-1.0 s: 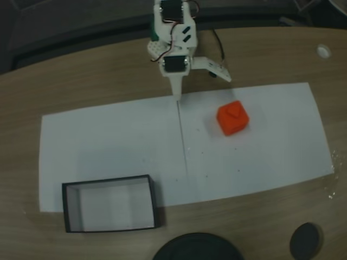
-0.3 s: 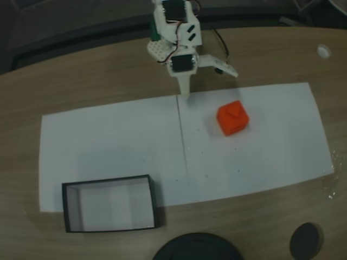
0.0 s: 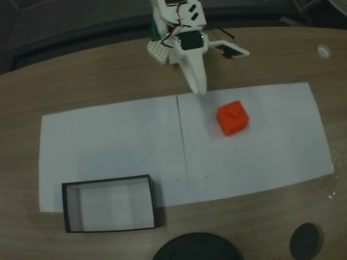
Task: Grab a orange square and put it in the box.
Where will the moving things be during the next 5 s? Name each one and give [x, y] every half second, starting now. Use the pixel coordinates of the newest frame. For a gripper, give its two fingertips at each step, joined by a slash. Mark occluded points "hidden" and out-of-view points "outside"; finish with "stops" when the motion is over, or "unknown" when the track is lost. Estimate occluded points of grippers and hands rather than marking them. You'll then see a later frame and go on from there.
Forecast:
orange cube: [233, 118] [233, 118] [233, 118] [232, 118] [235, 123] [196, 147] [128, 183] [92, 203] [107, 202] [122, 207] [115, 207]
gripper: [198, 95]/[203, 95] [223, 79]/[244, 90] [226, 95]/[245, 114] [226, 105]/[245, 127] [229, 111]/[240, 122] [178, 131]/[185, 135] [87, 190]/[77, 204] [101, 199]/[93, 214] [110, 195]/[102, 210] [105, 191]/[89, 223] [156, 96]/[156, 96]

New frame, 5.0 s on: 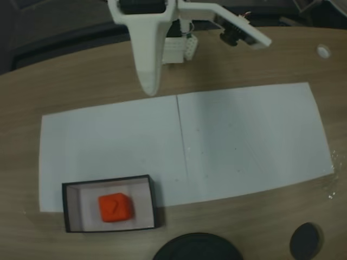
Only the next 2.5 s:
gripper: [156, 96]/[156, 96] [197, 5]/[197, 5] outside [191, 27]/[191, 27] [193, 97]/[193, 97] [188, 105]/[188, 105]

